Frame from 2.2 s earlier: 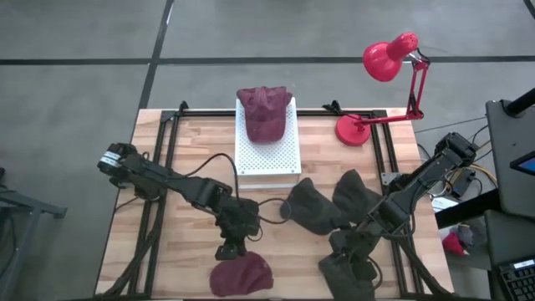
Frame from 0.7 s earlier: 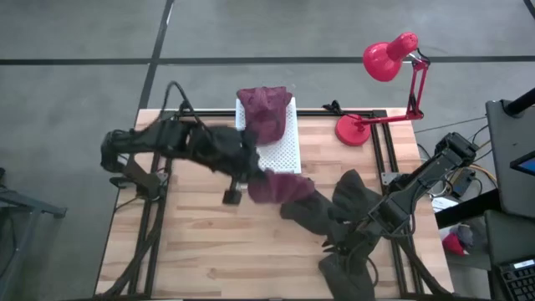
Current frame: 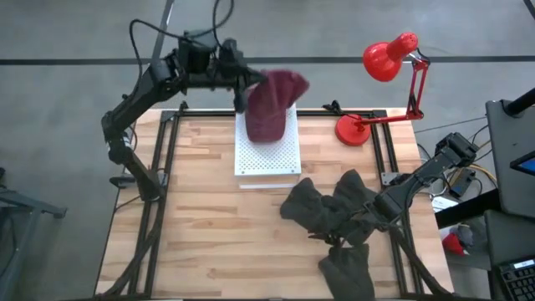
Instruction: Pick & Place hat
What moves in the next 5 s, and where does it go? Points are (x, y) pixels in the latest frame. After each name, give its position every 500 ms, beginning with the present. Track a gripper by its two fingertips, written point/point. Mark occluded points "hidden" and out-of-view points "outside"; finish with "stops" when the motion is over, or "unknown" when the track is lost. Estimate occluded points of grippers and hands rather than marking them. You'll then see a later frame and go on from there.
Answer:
maroon cap: (278, 93) (282, 84) (280, 87) (274, 97) (267, 104) (267, 111) (267, 112) stops
robot's left gripper: (265, 79)/(265, 79) (270, 61)/(270, 61) (269, 63)/(269, 63) (257, 75)/(257, 75) (248, 94)/(248, 94) (250, 97)/(250, 97) (254, 96)/(254, 96) (259, 97)/(259, 97) (258, 100)/(258, 100) (250, 104)/(250, 104) (240, 96)/(240, 96)
robot's right gripper: (309, 237)/(308, 233) (304, 227)/(304, 224) (304, 224)/(304, 221) (305, 225)/(305, 222) stops

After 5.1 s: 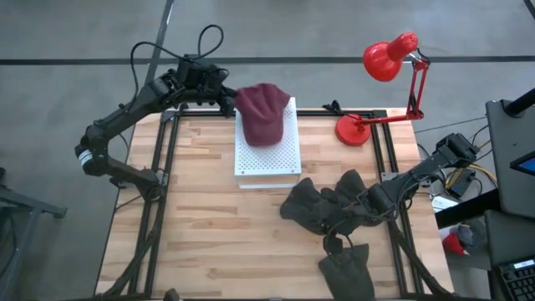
robot's left gripper: (236, 94)/(236, 94) (237, 95)/(237, 95) (234, 92)/(239, 96) (226, 87)/(232, 91) (211, 80)/(218, 83) (231, 126)/(236, 132) (244, 181)/(248, 188) (240, 193)/(243, 199) (224, 170)/(228, 177) (222, 163)/(226, 169) (224, 165)/(228, 170)
robot's right gripper: (308, 227)/(308, 223) (308, 227)/(308, 223) (308, 227)/(308, 223) (309, 227)/(308, 223) (307, 222)/(307, 219) (309, 207)/(309, 205) (328, 216)/(329, 212) (318, 201)/(321, 194) (306, 190)/(308, 182) (308, 191)/(307, 183) (307, 191)/(306, 186)

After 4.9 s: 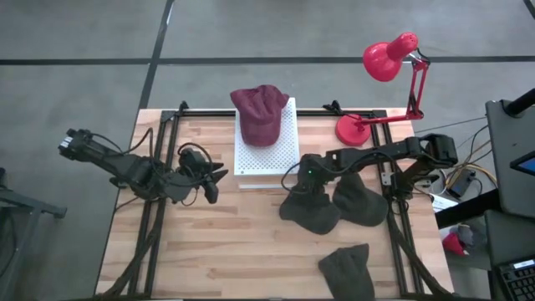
black cap: (310, 207) (312, 209) (308, 201) (302, 192) (295, 190) (288, 189) (282, 192) (276, 200) (269, 208) (255, 216) (221, 258)
robot's left gripper: (224, 165)/(228, 170) (224, 165)/(228, 170) (227, 172)/(230, 178) (242, 180)/(245, 187) (247, 181)/(250, 189) (255, 185)/(256, 193) (257, 189)/(258, 194) (254, 215)/(254, 215) (247, 214)/(247, 214) (234, 231)/(234, 231) (225, 239)/(225, 239)
robot's right gripper: (306, 191)/(306, 185) (314, 190)/(313, 190) (312, 186)/(312, 186) (308, 187)/(308, 187) (304, 184)/(304, 184) (299, 182)/(299, 182) (292, 184)/(292, 184) (295, 185)/(295, 185) (299, 199)/(297, 193) (279, 212)/(276, 203) (263, 218)/(258, 209)

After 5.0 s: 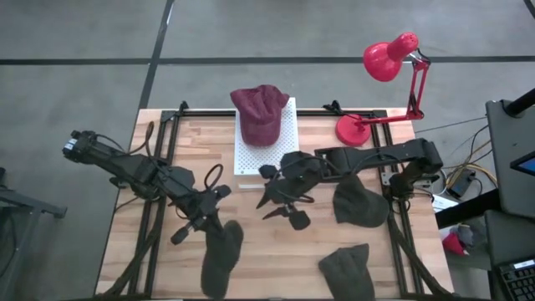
black cap: (221, 258) (224, 247) (232, 241) (226, 246) (220, 251) (225, 247) (232, 240) (239, 233) (254, 232) (272, 212) (271, 165)
robot's left gripper: (225, 239)/(225, 239) (221, 243)/(221, 243) (218, 245)/(218, 245) (215, 244)/(215, 244) (215, 244)/(215, 244) (216, 244)/(216, 244) (216, 242)/(216, 242) (217, 238)/(217, 238) (231, 224)/(230, 225) (241, 200)/(239, 210) (242, 165)/(244, 176)
robot's right gripper: (263, 218)/(258, 209) (243, 209)/(238, 201) (237, 221)/(232, 215) (242, 226)/(238, 223) (243, 222)/(237, 214) (238, 222)/(229, 212) (240, 229)/(236, 226) (253, 237)/(253, 237) (267, 234)/(267, 234) (283, 205)/(283, 205) (281, 152)/(281, 152)

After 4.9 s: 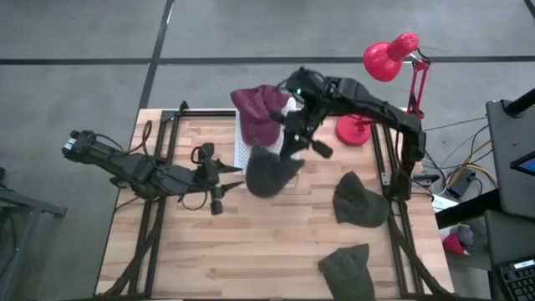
black cap: (271, 171) (271, 147) (272, 151) (278, 156) (269, 154) (261, 153) (259, 146) (263, 142) stops
robot's left gripper: (243, 170)/(245, 181) (232, 143)/(238, 153) (231, 138)/(238, 147) (233, 141)/(239, 150) (236, 144)/(241, 154) (238, 148)/(243, 157) (229, 131)/(235, 141) (228, 135)/(234, 143) (234, 138)/(241, 145) stops
robot's right gripper: (280, 161)/(280, 161) (284, 137)/(284, 137) (283, 142)/(283, 142) (288, 147)/(288, 147) (288, 158)/(288, 158) (280, 154)/(280, 154) (272, 138)/(272, 138) (274, 127)/(274, 127) (274, 127)/(274, 127) (271, 130)/(270, 129) (273, 128)/(270, 122)

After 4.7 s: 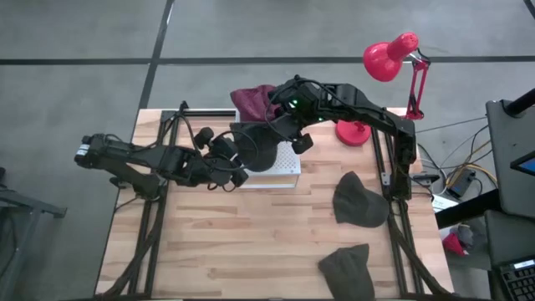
black cap: (347, 273) (347, 273) (347, 273) (347, 273) (347, 273) (347, 273) (347, 273) (333, 261) (315, 246) (297, 232) (289, 225)
robot's left gripper: (239, 142)/(245, 149) (238, 140)/(244, 148) (239, 144)/(245, 151) (241, 153)/(246, 161) (241, 162)/(246, 171) (242, 167)/(246, 176) (242, 167)/(247, 176) (242, 167)/(247, 176) (244, 170)/(249, 179) (248, 177)/(252, 186) (257, 180)/(260, 190)
robot's right gripper: (272, 129)/(270, 125) (274, 127)/(271, 119) (286, 128)/(283, 118) (312, 153)/(311, 144) (338, 191)/(338, 185) (346, 239)/(346, 235) (348, 256)/(348, 251) (347, 253)/(346, 250) (333, 254)/(333, 254) (311, 233)/(311, 233) (295, 214)/(295, 214)

